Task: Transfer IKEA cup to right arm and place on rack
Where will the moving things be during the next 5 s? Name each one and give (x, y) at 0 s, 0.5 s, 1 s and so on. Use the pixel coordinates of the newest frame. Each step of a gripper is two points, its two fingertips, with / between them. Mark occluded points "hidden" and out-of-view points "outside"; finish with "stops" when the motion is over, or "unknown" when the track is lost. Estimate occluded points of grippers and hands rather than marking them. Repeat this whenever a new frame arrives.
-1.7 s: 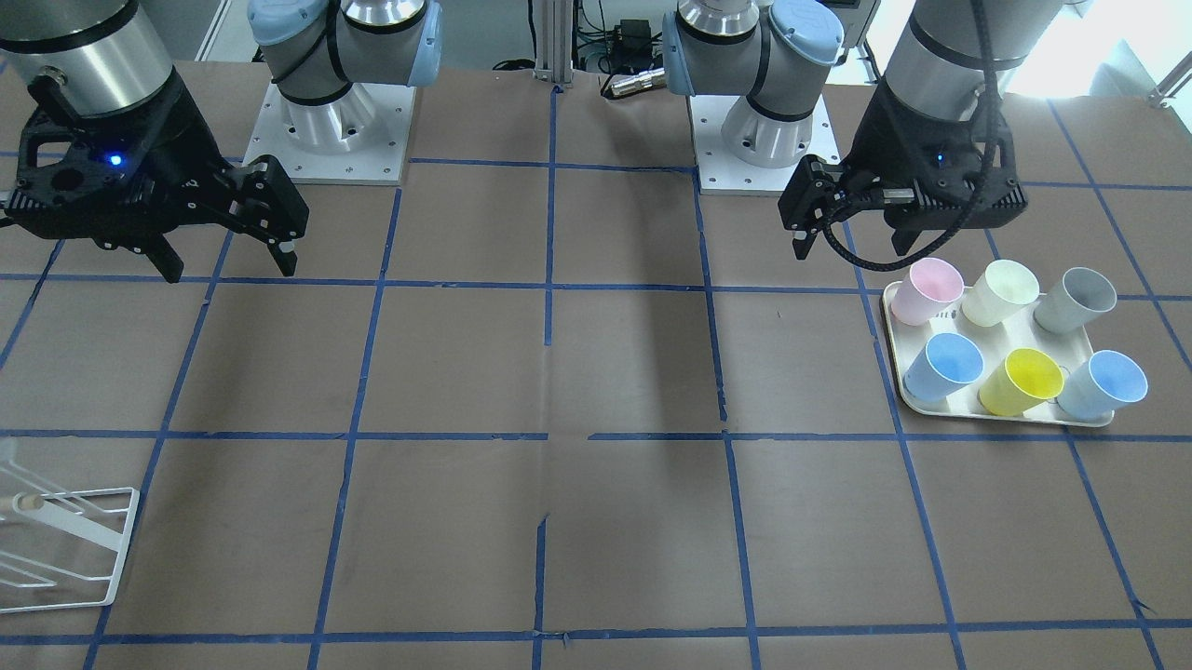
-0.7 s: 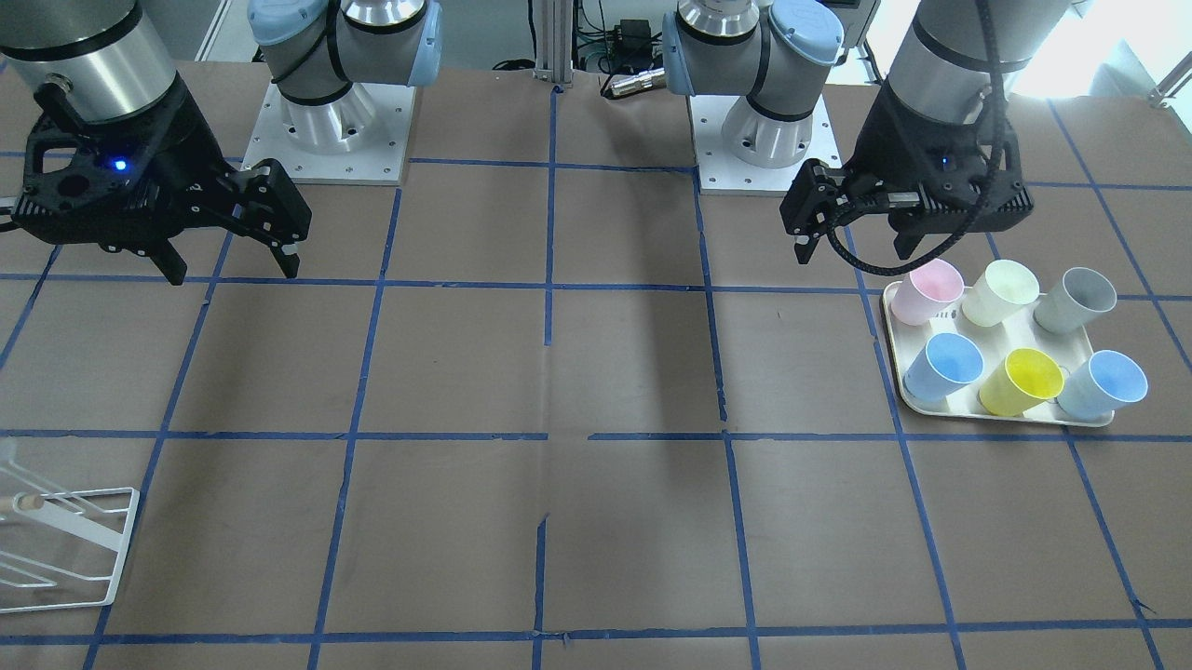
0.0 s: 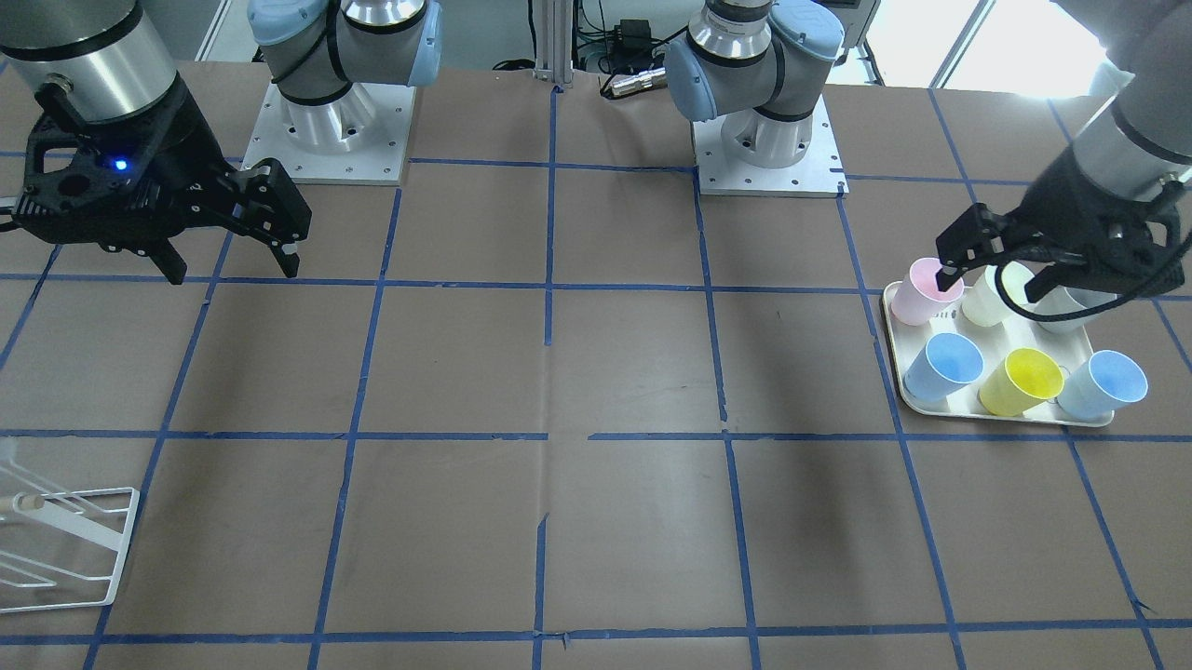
light blue cup: (1105, 383) (1105, 383) (1105, 383) (1105, 383) (1105, 383) (1104, 383) (1103, 381) (1099, 379) (1032, 368) (966, 356) (884, 345)
robot's left gripper: (1028, 295)/(946, 284) (1161, 321)/(1082, 301) outside/(1136, 340) outside/(1124, 361) (1183, 393)/(1115, 369) (1172, 399)/(1110, 377) (1152, 396)/(1113, 382) (1136, 384)/(1134, 384) (1161, 365)/(1159, 365) (1090, 352)/(1088, 351) (858, 364)/(855, 364)

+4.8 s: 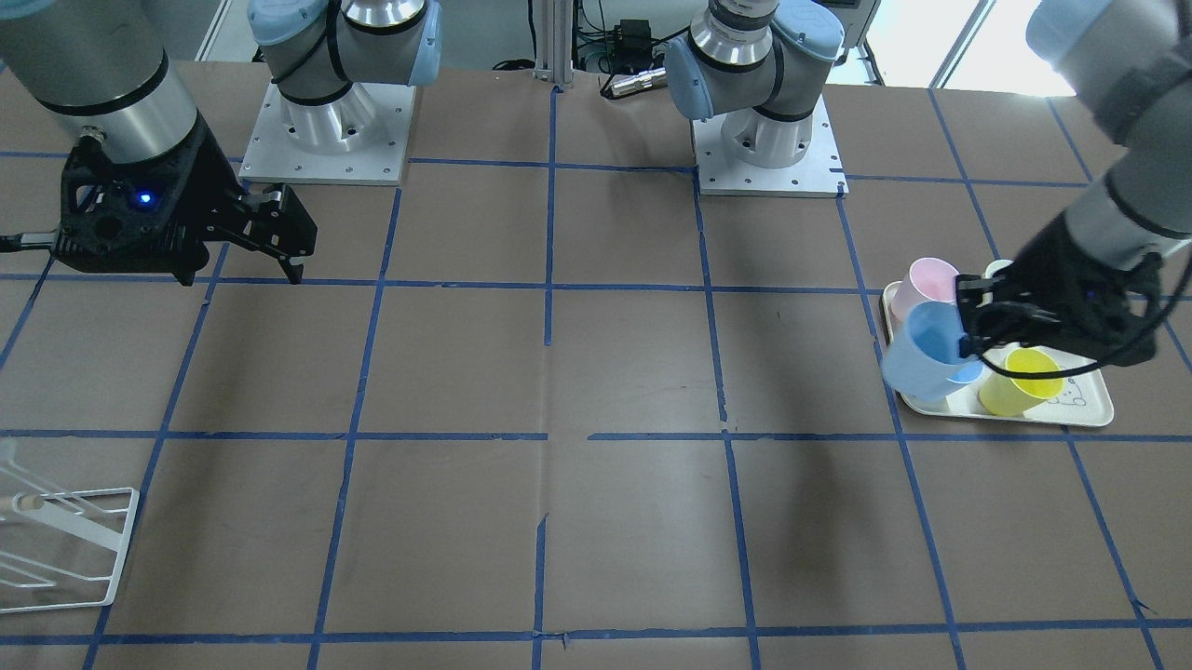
light blue cup: (929, 350) (829, 338) (729, 327) (631, 308) (572, 229) (547, 167) (539, 150) stops
robot's left gripper: (970, 352)/(967, 351) (779, 377)/(776, 377) (742, 376)/(740, 376) (663, 314)/(661, 313) (592, 240)/(591, 239) (562, 185)/(562, 183) (554, 172)/(555, 170) stops
robot's right gripper: (298, 277)/(201, 279) (297, 279)/(201, 281) (299, 280)/(204, 283) (330, 265)/(262, 281) (284, 215)/(293, 246) (289, 172)/(328, 213) (330, 148)/(365, 203) (382, 141)/(395, 198) (421, 140)/(424, 193) (459, 129)/(455, 182) (478, 123)/(471, 176)

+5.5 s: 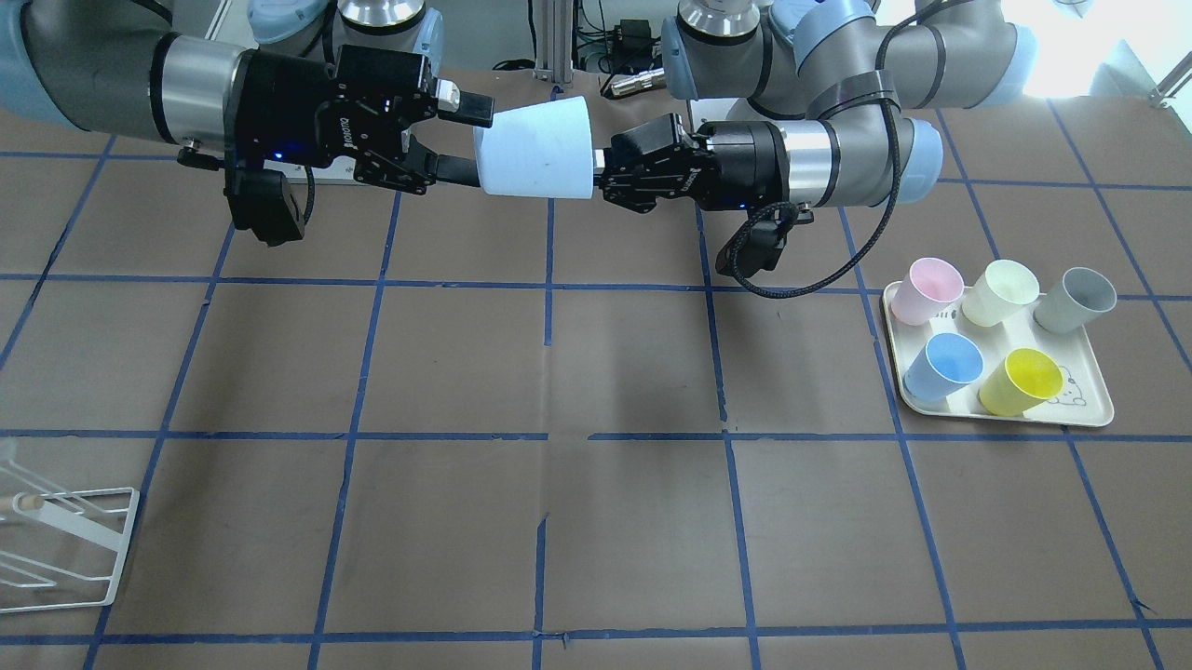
light blue cup: (536, 149) (536, 149) (536, 149) (537, 149) (538, 149) (533, 151) (474, 175) (285, 266) (159, 335) (56, 395) (0, 431)
robot's left gripper: (552, 172)/(552, 170) (552, 172)/(553, 170) (552, 171)/(552, 169) (552, 171)/(552, 170) (551, 177)/(554, 162) (563, 192)/(571, 151) (588, 206)/(602, 163) (635, 268)/(624, 239) (729, 324)/(683, 316) (845, 264)/(767, 270) (898, 221)/(808, 228)
robot's right gripper: (494, 120)/(485, 173) (498, 117)/(489, 167) (501, 120)/(493, 165) (503, 124)/(496, 162) (503, 124)/(495, 162) (499, 126)/(491, 164) (437, 146)/(427, 179) (275, 222)/(247, 239) (108, 319)/(46, 321) outside outside

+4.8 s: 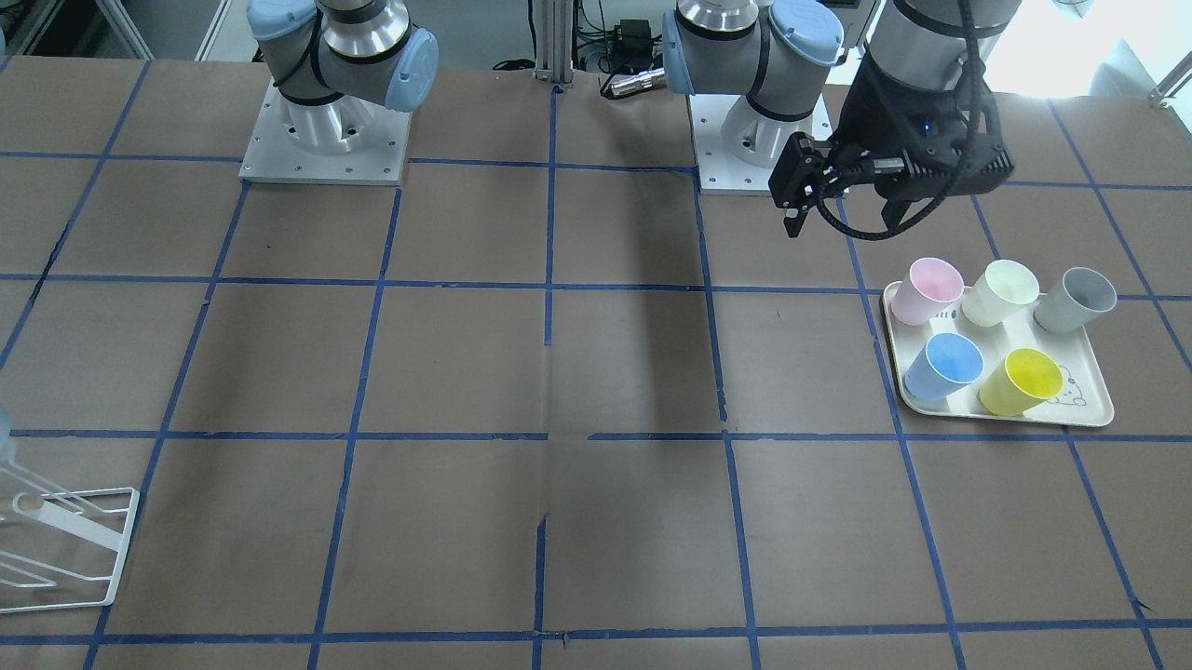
light blue cup: (0, 428) (0, 435) (0, 442) (1, 449) (11, 455) (37, 463) stops
robot's left gripper: (882, 226)/(794, 233) (900, 223)/(812, 230) (901, 228)/(813, 237) (907, 231)/(818, 239) (909, 231)/(820, 240) (909, 231)/(820, 240) (909, 231)/(820, 240) (906, 231)/(821, 237) (897, 227)/(814, 234) (894, 225)/(810, 233) (905, 222)/(819, 234)
robot's right gripper: outside outside outside outside (7, 424)/outside (15, 420)/outside (9, 373)/outside (85, 274)/outside (266, 270)/(170, 262) (331, 272)/(234, 263) (333, 270)/(235, 262)

